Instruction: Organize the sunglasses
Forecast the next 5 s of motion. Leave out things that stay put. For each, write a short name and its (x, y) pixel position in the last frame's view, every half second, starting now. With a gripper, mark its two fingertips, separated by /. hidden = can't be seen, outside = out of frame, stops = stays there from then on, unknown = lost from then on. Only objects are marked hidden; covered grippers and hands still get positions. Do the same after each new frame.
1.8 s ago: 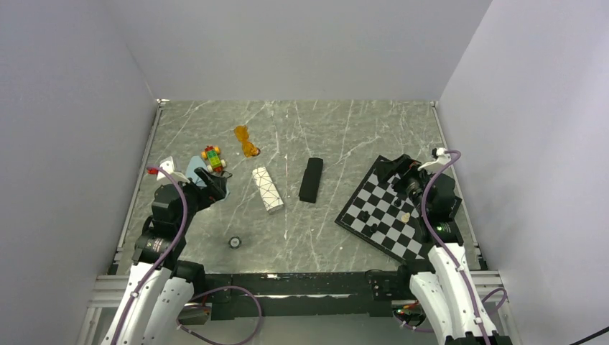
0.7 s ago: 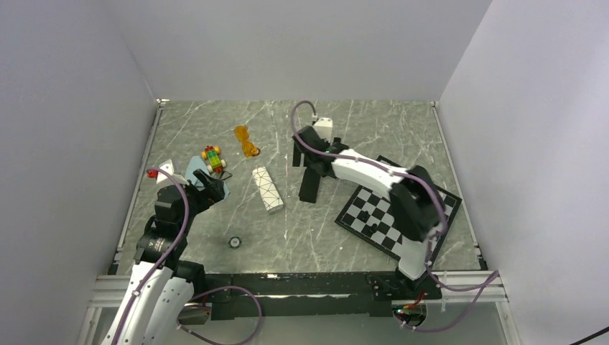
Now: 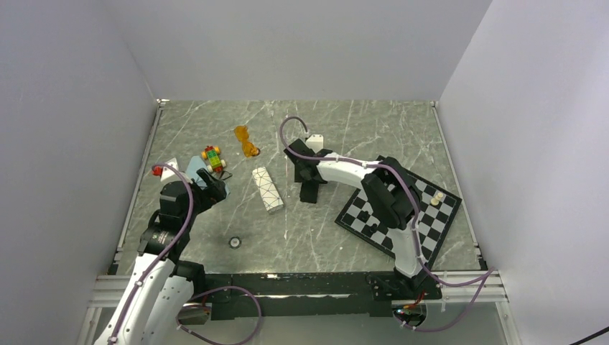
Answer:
black folding glasses case: (311, 180) (303, 188) (298, 192) (296, 195) (297, 197) (298, 198) (296, 199) (294, 198) (309, 190) (313, 187) (318, 186)
robot's left gripper: (199, 194)/(222, 182) (217, 186)/(238, 179) (262, 182)/(271, 184) (282, 182)/(289, 186) (285, 182)/(290, 185) (287, 183)/(289, 187) (275, 183)/(282, 188) (264, 182)/(281, 187) (249, 182)/(270, 185) stops
robot's right gripper: (304, 179)/(319, 179) (295, 185)/(309, 183) (288, 199)/(296, 190) (285, 198)/(293, 189) (287, 201)/(294, 191) (289, 201)/(296, 190) (293, 206)/(299, 196) (291, 202)/(298, 193) (306, 183)/(314, 182) (310, 177)/(317, 180) (317, 175)/(323, 180)

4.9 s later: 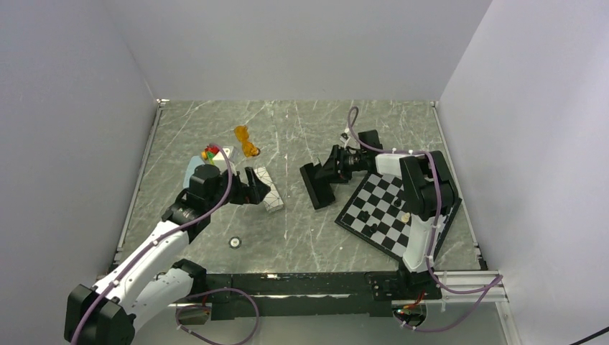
robot's left gripper: (247, 186)/(269, 187) (247, 187)/(269, 189) (246, 185)/(268, 186) (247, 185)/(269, 186) (249, 184)/(271, 186) (245, 182)/(267, 183) (246, 186)/(268, 185) (268, 167)/(286, 165) (290, 173)/(299, 171) (300, 172)/(308, 170) (295, 177)/(305, 176)
robot's right gripper: (316, 176)/(323, 180) (320, 172)/(331, 178) (327, 170)/(337, 174) (316, 176)/(329, 176) (314, 179)/(331, 178) (312, 173)/(335, 168) (304, 189)/(324, 179) (308, 192)/(321, 185) (308, 191)/(320, 189) (308, 188)/(317, 190) (313, 186)/(321, 189)

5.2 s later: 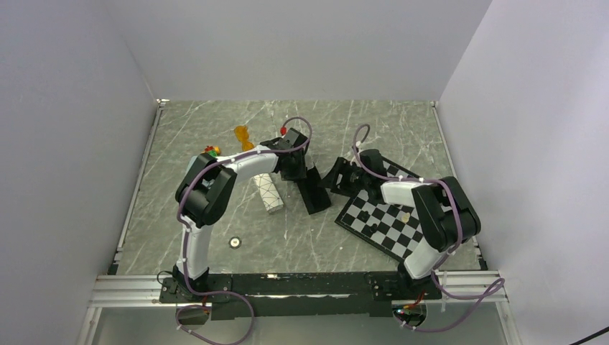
light blue cleaning cloth: hidden hidden (215, 189) (215, 189) (215, 186) (214, 169) (229, 163) (303, 209) (333, 238) (321, 246) (321, 246)
robot's left gripper: (294, 179)/(303, 178) (293, 179)/(303, 178) (270, 160)/(296, 160) (203, 188)/(226, 176) (218, 194)/(222, 191) (214, 170)/(214, 170) (228, 163)/(228, 163) (310, 211)/(310, 211) (347, 255)/(347, 255) (300, 238)/(309, 228) (284, 224)/(302, 224)
robot's right gripper: (319, 184)/(331, 189) (334, 181)/(347, 185) (347, 146)/(370, 149) (359, 160)/(382, 165) (357, 164)/(381, 169) (357, 164)/(380, 169) (357, 167)/(381, 173) (358, 181)/(381, 188) (359, 185)/(382, 192) (354, 191)/(378, 197) (331, 214)/(354, 213)

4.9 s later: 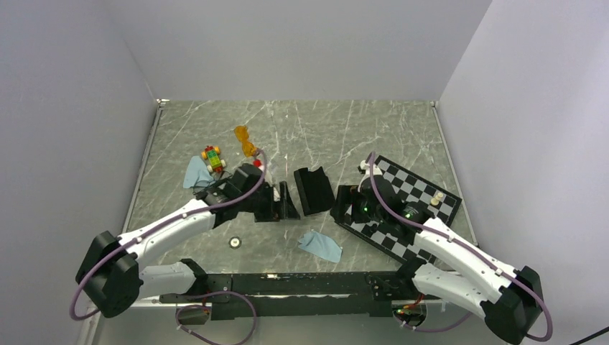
robot's left gripper: (280, 219)/(300, 217) (288, 249)/(305, 252) (290, 245)/(300, 247) (299, 245)/(305, 247) (296, 240)/(303, 243) (299, 226)/(306, 228) (295, 231)/(304, 234) (295, 238)/(302, 240) (300, 240)/(305, 241) stops
robot's right gripper: (332, 211)/(356, 210) (332, 249)/(349, 249) (331, 260)/(345, 260) stops

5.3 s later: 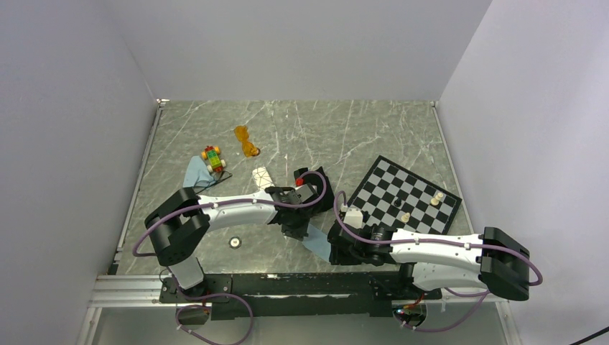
light blue cleaning cloth: (320, 243) (314, 245) (307, 248) (304, 249) (303, 249) (303, 250) (304, 249) (303, 246) (304, 249) (305, 250) (307, 244)
robot's left gripper: (302, 238)/(302, 238) (300, 239)/(300, 239) (286, 253)/(286, 253) (292, 250)/(292, 250) (291, 250)/(291, 250) (290, 251)/(290, 251) (292, 244)/(292, 244) (285, 241)/(285, 241) (281, 253)/(281, 253) (292, 230)/(292, 230) (299, 219)/(299, 219)
robot's right gripper: (331, 258)/(341, 258) (329, 258)/(339, 258) (322, 264)/(332, 263) (313, 263)/(322, 261) (317, 263)/(324, 261) (316, 261)/(320, 260) (315, 254)/(315, 254) (309, 260)/(309, 260) (307, 270)/(307, 270) (324, 240)/(324, 240) (328, 233)/(328, 233)

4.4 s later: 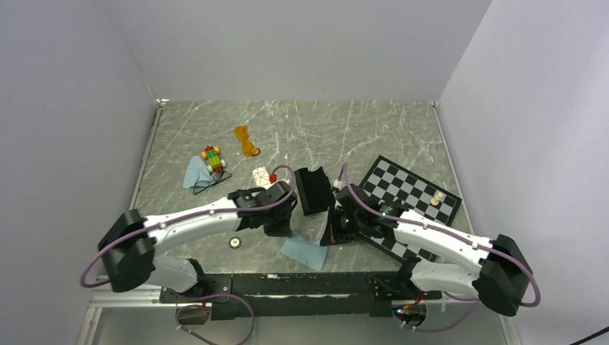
robot's left gripper: (290, 234)/(290, 234) (299, 218)/(299, 218) (294, 228)/(294, 228) (294, 234)/(294, 234) (290, 239)/(290, 239) (290, 240)/(290, 240) (274, 240)/(291, 240) (286, 239)/(294, 240) (288, 241)/(292, 241) (286, 239)/(296, 240) (283, 236)/(295, 237)
robot's right gripper: (321, 243)/(321, 243) (328, 232)/(328, 232) (326, 242)/(326, 242) (321, 249)/(321, 249) (320, 254)/(320, 254) (318, 257)/(319, 257) (316, 255)/(323, 255) (320, 249)/(325, 250) (319, 250)/(323, 250) (329, 246)/(334, 246) (327, 246)/(334, 246)

